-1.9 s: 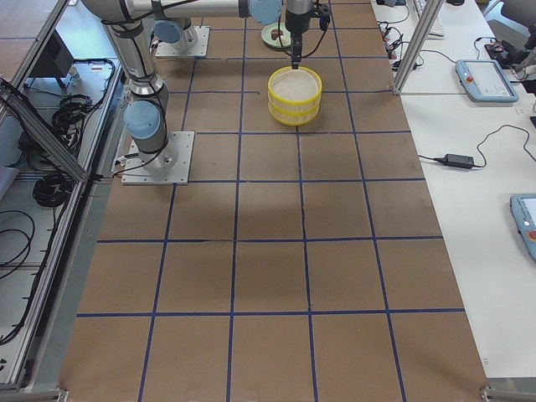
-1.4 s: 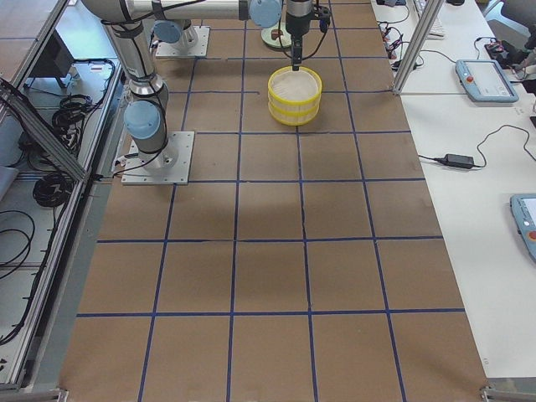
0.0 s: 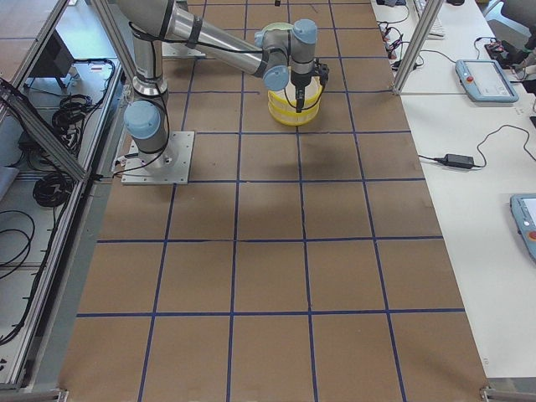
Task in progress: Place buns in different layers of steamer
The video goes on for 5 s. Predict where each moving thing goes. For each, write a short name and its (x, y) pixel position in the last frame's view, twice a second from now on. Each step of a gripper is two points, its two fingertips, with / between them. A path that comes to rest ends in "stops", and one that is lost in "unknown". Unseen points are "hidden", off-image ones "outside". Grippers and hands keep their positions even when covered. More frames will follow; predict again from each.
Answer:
yellow steamer layer: (295, 90) (295, 90) (295, 90) (299, 95) (303, 99) (306, 104) (304, 110) (302, 117) stops
robot's left gripper: outside/(276, 5) outside/(276, 5) outside/(277, 6) outside/(277, 6) outside/(280, 2) (287, 6)/(284, 14) (286, 22)/(281, 29) (284, 30)/(278, 36) (285, 33)/(278, 38) (281, 37)/(279, 40) (286, 30)/(285, 31)
robot's right gripper: (298, 98)/(299, 111) (296, 104)/(297, 111) (296, 106)/(296, 107) (299, 101)/(299, 103) (307, 109)/(307, 111) (309, 126)/(309, 128) (308, 132)/(308, 133) (306, 136)/(306, 137) stops

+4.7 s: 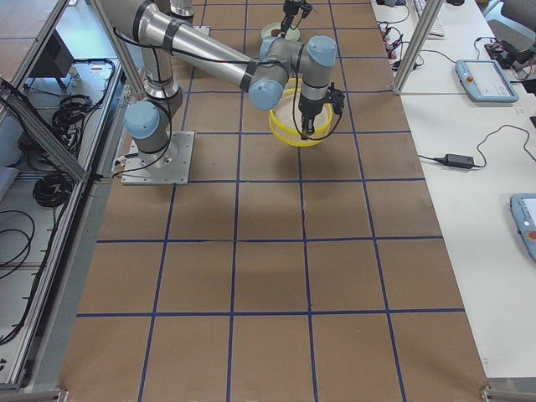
yellow steamer layer: (301, 118) (300, 122) (299, 125) (299, 126) (298, 127) (299, 127) (299, 126) (301, 122) (304, 106) (306, 90) (302, 87)
robot's left gripper: (282, 36)/(281, 37) (290, 25)/(290, 26) (296, 41)/(297, 42) (291, 77)/(292, 78) (288, 87)/(290, 90) (287, 82)/(294, 89) (290, 79)/(296, 86) (293, 70)/(300, 78) (294, 47)/(299, 57) (288, 29)/(290, 39) (283, 21)/(284, 30)
robot's right gripper: (304, 137)/(304, 138) (304, 139)/(304, 141) (303, 146)/(303, 148) (302, 147)/(302, 148) (302, 147)/(302, 148) (303, 146)/(303, 148) (303, 146)/(303, 148) (304, 145)/(304, 146) (305, 128)/(305, 129) (304, 106)/(304, 107) (300, 96)/(300, 97)

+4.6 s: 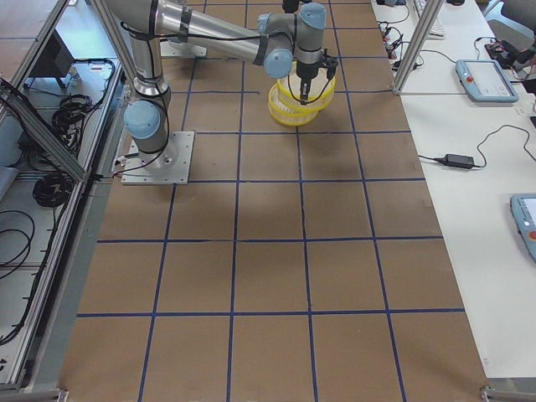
yellow steamer layer: (307, 86) (301, 87) (296, 88) stops
robot's left gripper: (285, 27)/(287, 36) (283, 20)/(284, 29) (281, 22)/(281, 31) (280, 23)/(281, 32) (275, 27)/(275, 35) (275, 29)/(275, 37) (275, 31)/(275, 34) (280, 25)/(280, 26) (280, 20)/(280, 21) stops
robot's right gripper: (304, 102)/(304, 104) (298, 97)/(297, 98) (291, 104)/(291, 105) (292, 104)/(292, 105) (292, 103)/(292, 105) (293, 103)/(293, 104) (293, 103)/(293, 104) (292, 103)/(292, 105) (293, 104)/(293, 105) (292, 105)/(292, 106) (295, 99)/(294, 108)

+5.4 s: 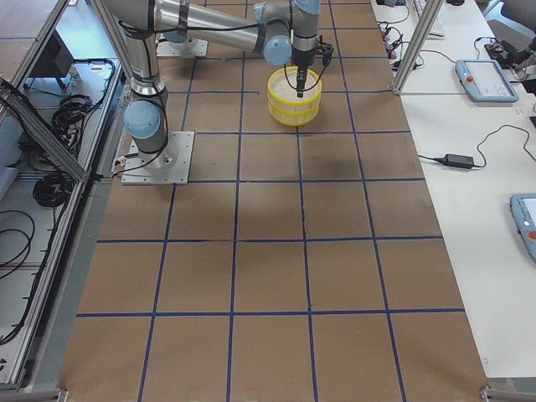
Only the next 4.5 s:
robot's left gripper: (290, 18)/(290, 19) (295, 31)/(295, 31) (291, 55)/(291, 56) (288, 74)/(288, 74) (289, 73)/(293, 78) (290, 73)/(294, 77) (294, 53)/(299, 57) outside/(294, 5) outside outside
robot's right gripper: (302, 85)/(300, 97) (294, 64)/(292, 78) (291, 63)/(289, 79) (291, 60)/(290, 78) (291, 59)/(289, 77) (291, 59)/(289, 77) (291, 58)/(290, 75) (293, 53)/(292, 71) stops

